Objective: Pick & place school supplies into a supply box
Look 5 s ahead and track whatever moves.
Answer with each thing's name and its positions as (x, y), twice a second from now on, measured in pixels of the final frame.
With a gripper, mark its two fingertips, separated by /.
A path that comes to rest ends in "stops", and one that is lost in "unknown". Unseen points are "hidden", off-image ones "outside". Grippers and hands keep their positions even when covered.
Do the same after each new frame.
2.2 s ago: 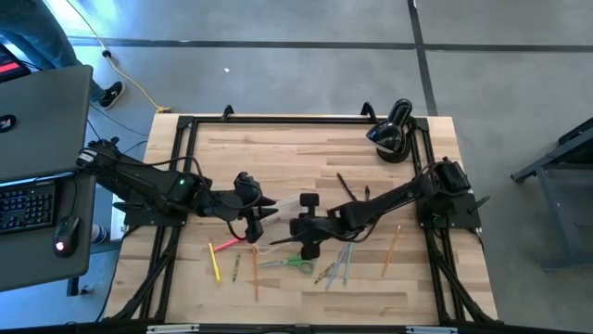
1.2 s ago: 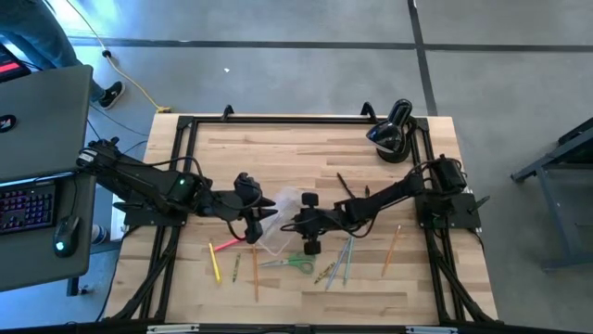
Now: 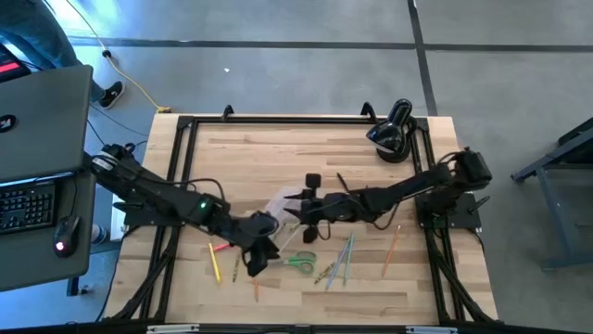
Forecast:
clear plastic supply box: (281, 221) (281, 221) (281, 221) (280, 216) (280, 211) (279, 199) stops
green crayon: (277, 234) (277, 234) (277, 234) (275, 228) (272, 223) hidden hidden (269, 197) stops
yellow-green crayon: (298, 223) (298, 223) (298, 223) (297, 221) (296, 219) (292, 215) stops
robot's left gripper: (277, 252)/(279, 259) (266, 271)/(266, 272) (281, 255)/(281, 256) (272, 237)/(272, 237) (261, 215)/(262, 216) (261, 189)/(262, 190) (269, 188)/(270, 190) (270, 208)/(272, 211) (237, 235)/(239, 238) (237, 234)/(239, 238) (229, 226)/(231, 229)
robot's right gripper: (285, 207)/(286, 198) (313, 226)/(312, 221) (306, 214)/(306, 214) (305, 214)/(305, 214) (307, 214)/(307, 214) (306, 214)/(306, 214) (306, 210)/(306, 210) (300, 209)/(300, 209) (300, 220)/(300, 220) stops

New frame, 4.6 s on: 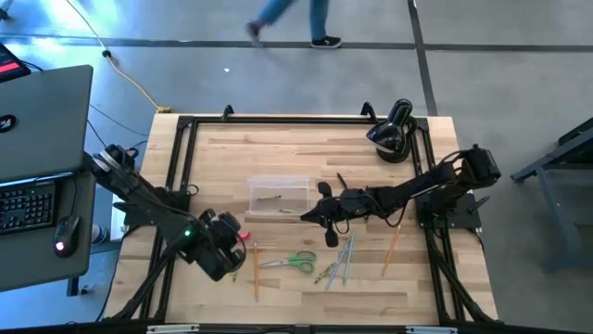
robot's left gripper: (237, 233)/(239, 236) (222, 224)/(224, 227) (223, 234)/(225, 236) (232, 234)/(235, 240) (240, 226)/(246, 234) stops
robot's right gripper: (301, 220)/(301, 219) (301, 220)/(301, 220) (301, 219)/(301, 219) (300, 220)/(300, 218) (323, 198)/(325, 192) (338, 190)/(342, 185) stops

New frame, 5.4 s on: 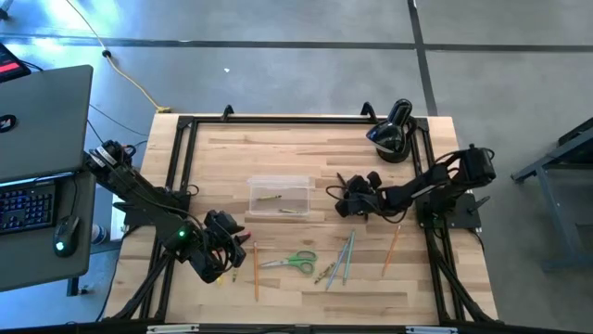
slim black pen: (347, 189) (341, 195) (333, 203) (314, 213) (291, 209) (284, 199) (284, 193) stops
green crayon: (269, 197) (269, 197) (269, 197) (269, 197) (268, 196) (264, 193) (262, 187) stops
yellow-green crayon: (290, 211) (290, 211) (290, 211) (290, 211) hidden hidden (287, 198) stops
robot's right gripper: (341, 191)/(346, 187) (340, 189)/(341, 188) (327, 202)/(327, 202) (306, 210)/(306, 210) (282, 208)/(282, 208) (278, 200)/(278, 197) (279, 210)/(280, 204) (337, 218)/(341, 214) (359, 217)/(364, 215) (363, 212)/(368, 210) (363, 212)/(368, 211)

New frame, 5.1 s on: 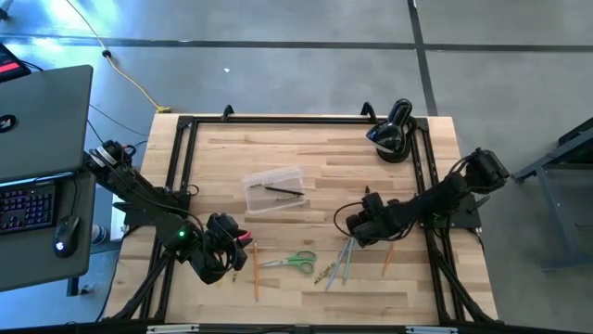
thick black pen: (367, 203) (344, 203) (321, 203) (297, 201) (280, 194) (280, 190) stops
robot's right gripper: (364, 211)/(368, 209) (358, 210)/(359, 209) (334, 216)/(334, 215) (306, 208)/(306, 207) (286, 194)/(286, 193) (288, 193)/(288, 187) (309, 214)/(308, 207) (364, 230)/(367, 225) (387, 230)/(392, 226) (402, 238)/(407, 236) (394, 234)/(399, 232)

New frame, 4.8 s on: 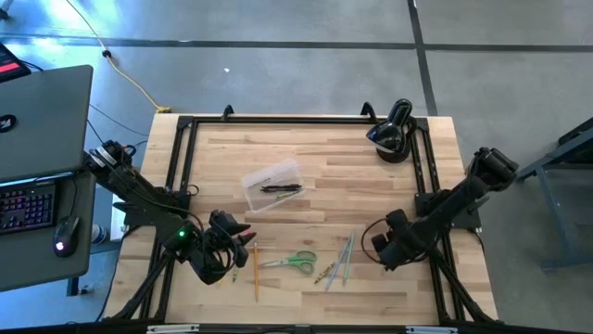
robot's right gripper: (395, 236)/(401, 234) (394, 234)/(399, 232) (392, 236)/(397, 235) (389, 227)/(393, 226) (374, 208)/(377, 207) (372, 211)/(374, 209) (374, 208)/(376, 207) (378, 211)/(380, 210) stops

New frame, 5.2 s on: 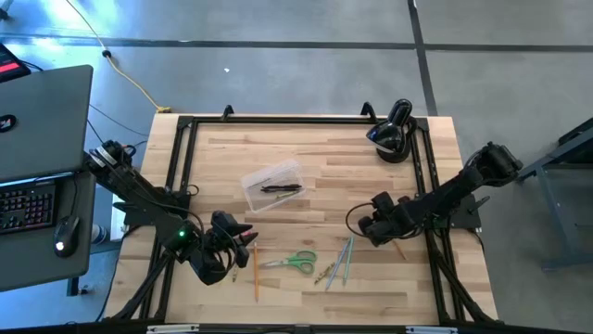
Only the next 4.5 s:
orange pencil: (391, 238) (392, 238) (393, 238) (390, 236) (373, 226) (340, 207) (322, 188) (319, 196) hidden hidden
robot's left gripper: (252, 226)/(258, 234) (252, 226)/(258, 234) (252, 226)/(258, 234) (252, 226)/(258, 234) (252, 226)/(258, 234) (252, 226)/(258, 234) (252, 226)/(258, 234) (252, 226)/(258, 234) (250, 215)/(256, 223) (249, 212)/(254, 222)
robot's right gripper: (376, 212)/(376, 212) (372, 215)/(372, 215) (370, 217)/(373, 214) (371, 214)/(371, 214) (353, 217)/(353, 217) (319, 190)/(319, 190) (314, 167)/(314, 167) (309, 191)/(309, 191) (284, 214)/(284, 214) (268, 218)/(268, 218)

